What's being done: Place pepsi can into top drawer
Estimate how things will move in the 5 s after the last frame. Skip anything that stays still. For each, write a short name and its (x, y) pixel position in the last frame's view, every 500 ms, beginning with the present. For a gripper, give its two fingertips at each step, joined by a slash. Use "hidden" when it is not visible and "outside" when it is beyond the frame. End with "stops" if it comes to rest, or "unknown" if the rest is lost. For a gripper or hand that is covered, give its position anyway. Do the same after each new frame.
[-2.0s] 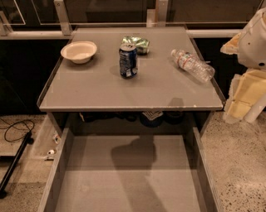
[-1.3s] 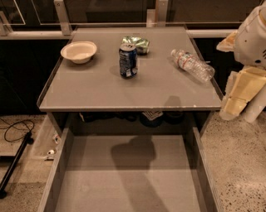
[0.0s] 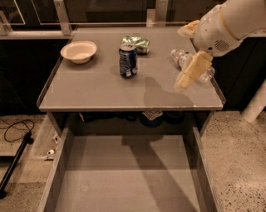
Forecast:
robot gripper with yellow fingers: (178, 89)/(178, 32) (167, 86)/(168, 33) (156, 84)/(158, 35) (146, 83)/(150, 38) (139, 83)/(145, 44) (134, 83)/(142, 48) (132, 83)/(142, 49) (128, 81)/(139, 48) (122, 75)/(133, 44) (118, 71)/(130, 45) (117, 66)/(127, 47)

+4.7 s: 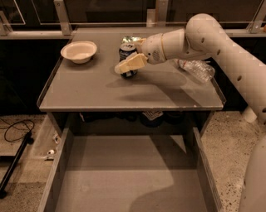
blue pepsi can: (128, 61) (125, 62) (125, 63) (125, 62) (129, 61) (135, 60) (148, 65) (163, 75) (178, 91) (184, 104) (182, 112)
robot gripper with yellow fingers: (117, 70)/(129, 45) (116, 65)/(125, 49) (116, 63)/(124, 50) (117, 62)/(125, 50) (121, 62)/(129, 48) (127, 61)/(136, 46) (139, 66)/(149, 49) (154, 77)/(165, 58) (167, 92)/(179, 73) (172, 105)/(185, 85) (170, 113)/(184, 94)

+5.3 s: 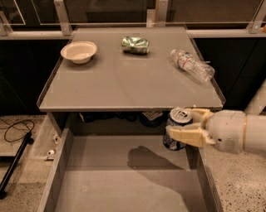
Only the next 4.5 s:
blue pepsi can: (177, 129) (170, 140) (168, 140) (166, 142) (158, 144) (150, 146) (145, 148) stops
robot gripper with yellow fingers: (167, 130)/(180, 112) (160, 142)/(172, 124) (158, 143)/(170, 125) (156, 144)/(168, 126) (148, 147)/(159, 130) (141, 150)/(151, 133) (136, 153)/(147, 136) stops

